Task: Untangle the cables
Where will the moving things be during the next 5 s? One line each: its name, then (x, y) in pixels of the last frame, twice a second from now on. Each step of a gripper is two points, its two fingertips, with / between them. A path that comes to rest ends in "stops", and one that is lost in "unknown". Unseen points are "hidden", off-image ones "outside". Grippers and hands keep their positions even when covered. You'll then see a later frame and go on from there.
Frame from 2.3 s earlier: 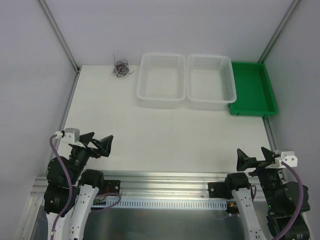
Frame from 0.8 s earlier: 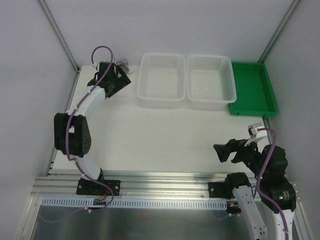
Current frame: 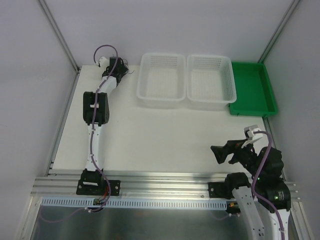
tangled cable bundle: (122, 68) (121, 75) (131, 115) (154, 144) (154, 148) (155, 151) (150, 152) (149, 145) (145, 141) (151, 148) (154, 152)
single dark cable: (122, 68) (121, 75) (131, 115) (154, 144) (154, 148) (155, 151) (151, 152) (151, 145) (146, 141) (151, 148) (154, 152)
thin white cable: (122, 68) (121, 75) (131, 115) (154, 144) (154, 148) (155, 151) (150, 152) (149, 145) (144, 141) (151, 148) (154, 152)
robot's left gripper: (117, 78)/(123, 70) (118, 85)/(118, 84) (125, 121)/(125, 121) (146, 148)/(146, 148) (149, 154)/(150, 154) (148, 153)/(149, 153) (140, 156)/(141, 156) (135, 152)/(135, 152) (134, 142)/(135, 142) (145, 150)/(146, 150) (148, 151)/(149, 151)
robot's right gripper: (212, 146)/(228, 141) (211, 148)/(226, 142) (205, 148)/(218, 144) (189, 155)/(201, 150) (163, 148)/(175, 139) (158, 147)/(161, 144) (177, 142)/(177, 142) (205, 135)/(205, 135) (200, 132)/(212, 131) (165, 147)/(176, 141) (152, 151)/(160, 147)

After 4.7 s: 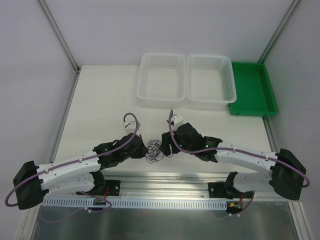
tangled cable bundle: (154, 151) (154, 152) (164, 143) (168, 145) (170, 145) (170, 143) (170, 142) (161, 144) (150, 147) stops
single dark cable: (154, 151) (154, 152) (164, 143) (168, 145) (170, 145) (170, 143) (170, 142) (162, 144) (151, 146) (149, 145) (153, 145)
thin white cable: (154, 151) (154, 152) (163, 143) (167, 145) (169, 145) (169, 143) (169, 142) (160, 144) (148, 147) stops
robot's left gripper: (147, 150)/(147, 150) (147, 151)/(148, 151) (136, 149)/(148, 149) (146, 150)/(157, 155) (153, 147)/(163, 151) (160, 148)/(163, 149) (152, 144)/(153, 144) (134, 138)/(134, 138) (137, 143)/(138, 143) (136, 146)/(136, 146) (135, 148)/(136, 148)
robot's right gripper: (159, 148)/(169, 143) (156, 151)/(157, 150) (167, 140)/(167, 140) (172, 141)/(172, 141) (170, 146)/(170, 146) (166, 149)/(167, 149) (172, 144)/(172, 144) (191, 136)/(192, 136) (180, 145)/(188, 142) (165, 151)/(175, 146) (155, 153)/(164, 147)

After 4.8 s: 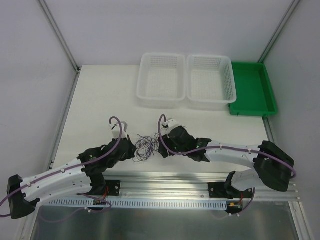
tangled cable bundle: (147, 147) (152, 147) (157, 148) (153, 147) (145, 147) stops
single dark cable: (149, 145) (159, 145) (168, 144) (194, 139) (227, 133) (232, 120) (237, 111) hidden (252, 86) stops
thin white cable: (146, 147) (150, 148) (155, 149) (150, 149) (141, 148) stops
robot's left gripper: (135, 147)/(136, 147) (135, 148)/(135, 148) (133, 149)/(133, 149) (123, 148)/(124, 148) (117, 143)/(120, 142) (118, 135)/(136, 136) (116, 137)/(133, 139) (110, 136)/(128, 137) (110, 136)/(128, 137) (111, 136)/(129, 137) (114, 137)/(131, 139)
robot's right gripper: (159, 151)/(168, 145) (158, 154)/(164, 150) (179, 140)/(179, 140) (240, 116)/(240, 116) (240, 111)/(240, 111) (229, 112)/(229, 112) (258, 74)/(258, 74) (270, 62)/(270, 63) (249, 79)/(258, 85) (240, 66)/(256, 75) (173, 131)/(186, 129)

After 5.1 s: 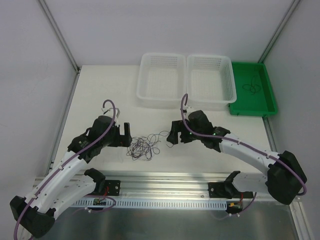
tangled cable bundle: (144, 146) (144, 146) (144, 146) (145, 145) (144, 143) (146, 144) (147, 139) (152, 144) (157, 149) (160, 152) (162, 141)
thin white cable: (140, 148) (140, 148) (140, 148) (142, 146) (142, 144) (143, 144) (145, 140) (150, 145) (154, 150) (158, 152) (160, 143)
robot's left gripper: (114, 137)/(131, 139) (117, 141)/(134, 139) (125, 150)/(141, 147) (128, 150)/(142, 147) (133, 147)/(133, 147) (131, 148)/(131, 148) (128, 146)/(128, 145) (135, 140)/(135, 140) (143, 146)/(143, 146) (146, 147)/(146, 147) (138, 145)/(149, 145)
robot's right gripper: (167, 139)/(180, 136) (153, 143)/(163, 140) (144, 139)/(153, 137) (149, 140)/(149, 140) (157, 131)/(157, 131) (202, 120)/(202, 120) (238, 120)/(238, 120) (191, 139)/(201, 136) (165, 147)/(174, 140) (156, 154)/(160, 151) (167, 137)/(167, 137)

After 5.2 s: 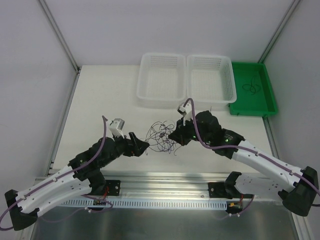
tangled cable bundle: (163, 137) (166, 140) (167, 140) (188, 133) (200, 133) (192, 137) (185, 142) stops
thin white cable: (161, 139) (164, 142) (165, 143) (164, 137) (147, 131) (122, 131) (105, 134) (141, 136) (134, 167) (134, 169) (138, 169)
robot's left gripper: (137, 142)/(148, 144) (141, 144)/(150, 149) (154, 151)/(155, 152) (135, 140)/(135, 140) (105, 119)/(106, 119) (78, 93)/(79, 93) (98, 96)/(99, 96) (125, 137)/(136, 139) (151, 141)/(164, 143) (175, 141)/(184, 143) (176, 142)/(177, 142)
robot's right gripper: (169, 136)/(169, 136) (172, 137)/(173, 137) (173, 138)/(173, 138) (202, 132)/(202, 132) (209, 130)/(209, 130) (209, 139)/(209, 139) (201, 144)/(209, 145) (190, 139)/(200, 136) (187, 142)/(195, 140) (184, 143)/(190, 141) (190, 141)/(190, 141)

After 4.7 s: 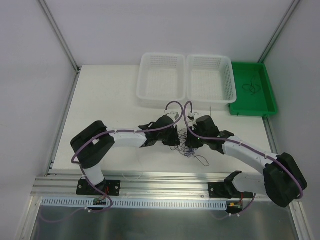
tangled cable bundle: (186, 144) (186, 141) (172, 149) (170, 154) (170, 156) (170, 158) (170, 151) (176, 145) (176, 143) (171, 143) (169, 145)
thin white cable: (134, 169) (141, 169) (143, 169) (143, 169) (143, 169) (143, 169) (144, 169) (145, 168) (147, 167) stops
robot's left gripper: (180, 143)/(180, 143) (175, 135)/(175, 135) (165, 140)/(165, 140) (165, 143)/(166, 144) (166, 145)/(166, 145) (164, 146)/(165, 146) (157, 146)/(158, 146) (143, 141)/(144, 141) (131, 140)/(132, 140) (135, 144)/(135, 144) (132, 144)/(142, 142)
robot's right gripper: (185, 144)/(188, 143) (196, 134)/(196, 134) (190, 140)/(197, 136) (178, 146)/(183, 143) (169, 145)/(174, 143) (165, 149)/(169, 147) (168, 147)/(168, 147) (178, 146)/(178, 146) (210, 131)/(210, 131) (186, 142)/(195, 138) (165, 149)/(173, 142)

